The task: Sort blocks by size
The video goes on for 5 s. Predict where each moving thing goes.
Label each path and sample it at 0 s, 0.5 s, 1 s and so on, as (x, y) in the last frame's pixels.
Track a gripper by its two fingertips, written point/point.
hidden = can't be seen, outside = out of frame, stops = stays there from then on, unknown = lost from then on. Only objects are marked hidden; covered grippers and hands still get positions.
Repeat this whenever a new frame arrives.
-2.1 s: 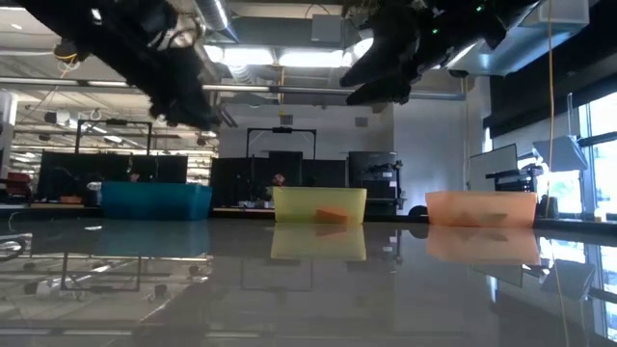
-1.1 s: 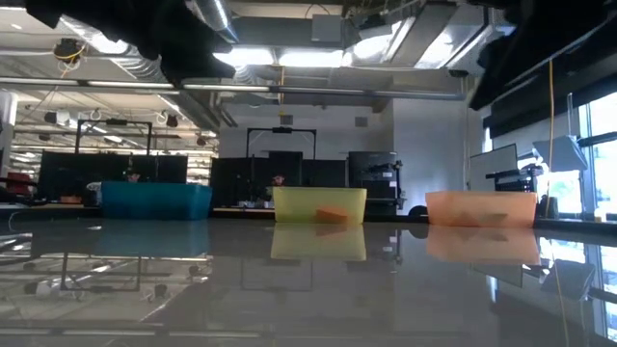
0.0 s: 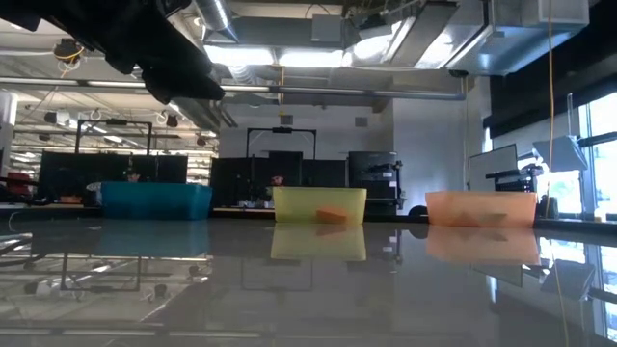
green block: hidden hidden hidden hidden (552, 121) (414, 92) (325, 51) (282, 14) (266, 5) (257, 4) hidden
robot's left gripper: (221, 94)/(208, 70) (221, 94)/(208, 70) (221, 94)/(208, 70) (228, 77)/(215, 54) (232, 56)/(222, 32) (238, 62)/(230, 42) (243, 40)/(229, 34) (264, 7)/(251, 12) outside outside outside
robot's right gripper: outside outside outside outside (521, 121)/(518, 131) (390, 87)/(392, 100) (324, 39)/(328, 58) outside/(270, 13) outside/(251, 5) outside/(249, 5) outside/(270, 5)

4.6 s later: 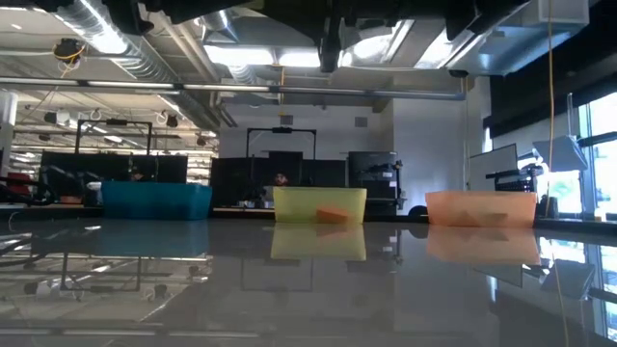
green block: (255, 4) hidden hidden hidden (164, 161) hidden hidden hidden hidden hidden hidden
robot's left gripper: outside outside (235, 28)/(236, 27) (184, 120)/(192, 121) (165, 172)/(175, 172) (169, 168)/(187, 169) (207, 124)/(218, 117) (222, 100)/(224, 82) (224, 113)/(224, 97) (228, 107)/(228, 89) (227, 108)/(226, 92)
robot's right gripper: outside/(249, 6) outside/(279, 5) outside/(341, 21) (348, 39)/(357, 68) (350, 48)/(359, 74) (353, 52)/(361, 77) (358, 50)/(363, 78) (450, 32)/(429, 71) outside outside outside

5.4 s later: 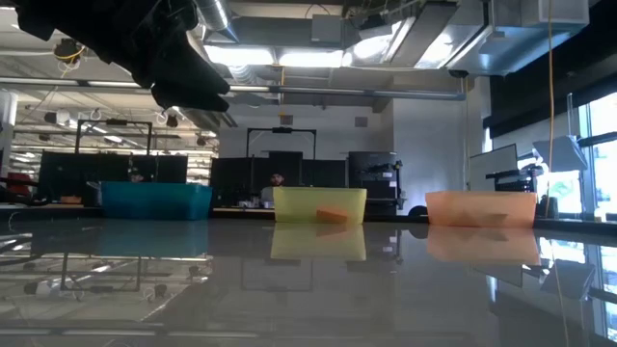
green block: hidden hidden hidden (415, 134) (366, 107) (335, 60) (317, 38) (308, 35) (300, 32) (284, 41) (267, 50)
robot's left gripper: (227, 107)/(227, 92) (228, 107)/(227, 91) (228, 106)/(228, 89) (230, 92)/(224, 78) (240, 55)/(230, 46) (247, 51)/(233, 52) (273, 39)/(257, 53) (267, 37)/(249, 51) (268, 27)/(252, 46) (284, 45)/(268, 71) (277, 60)/(266, 77)
robot's right gripper: outside outside outside (398, 123)/(388, 136) (367, 112)/(358, 125) (320, 47)/(313, 65) (303, 32)/(296, 52) (298, 44)/(292, 63) (295, 21)/(290, 41) (251, 39)/(248, 58) (242, 51)/(242, 70)

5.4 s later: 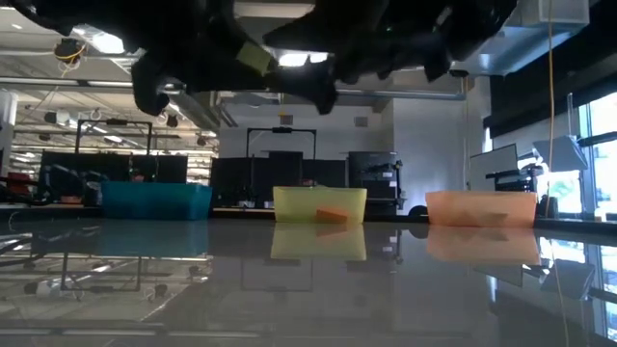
green block: (255, 58) (236, 112) hidden (159, 185) (153, 201) stops
robot's left gripper: (275, 67)/(268, 81) (251, 122)/(251, 131) (203, 150)/(208, 156) (183, 165)/(194, 172) (208, 145)/(217, 148) (220, 139)/(225, 142) (220, 139)/(227, 140) (222, 137)/(230, 137) (229, 130)/(237, 129) (232, 127)/(240, 124) (226, 130)/(232, 124)
robot's right gripper: (264, 45)/(260, 81) (315, 69)/(320, 94) (312, 74)/(321, 97) (313, 79)/(323, 103) (419, 79)/(414, 109) outside/(599, 106) outside outside outside outside (459, 180)/(454, 175)

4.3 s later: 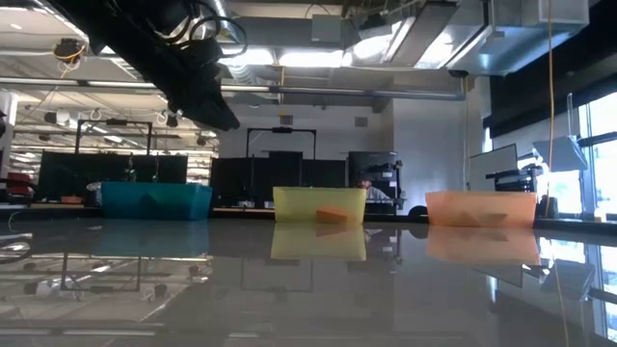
long red block: hidden (557, 168) (452, 165) (364, 161) (345, 172) (334, 209) stops
robot's left gripper: (230, 129)/(238, 127) (232, 125)/(240, 119) (219, 135)/(224, 129) (219, 134)/(224, 128) stops
robot's right gripper: outside (536, 175)/(522, 172) (401, 185)/(402, 179) (348, 156)/(353, 153) (330, 157)/(338, 158) (327, 175)/(339, 176) (370, 142)/(374, 145) (487, 96)/(478, 109) outside outside outside

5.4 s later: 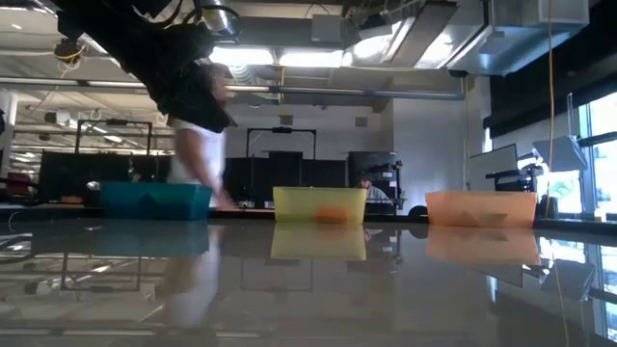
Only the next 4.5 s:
long red block: hidden hidden (404, 157) (371, 157) (338, 157) (327, 179) (329, 209) stops
robot's left gripper: (222, 131)/(228, 126) (222, 130)/(228, 126) (222, 130)/(227, 126) (224, 129)/(228, 125) (223, 129)/(229, 125) (223, 129)/(229, 126) (228, 88)/(231, 85) (196, 105)/(196, 104) (189, 124)/(189, 124) (190, 121)/(190, 121)
robot's right gripper: outside (606, 147)/(589, 152) (403, 162)/(404, 161) (337, 141)/(341, 144) (322, 147)/(327, 149) (319, 167)/(326, 169) (331, 129)/(338, 134) (371, 115)/(371, 117) (430, 107)/(430, 107) (460, 118)/(460, 118)

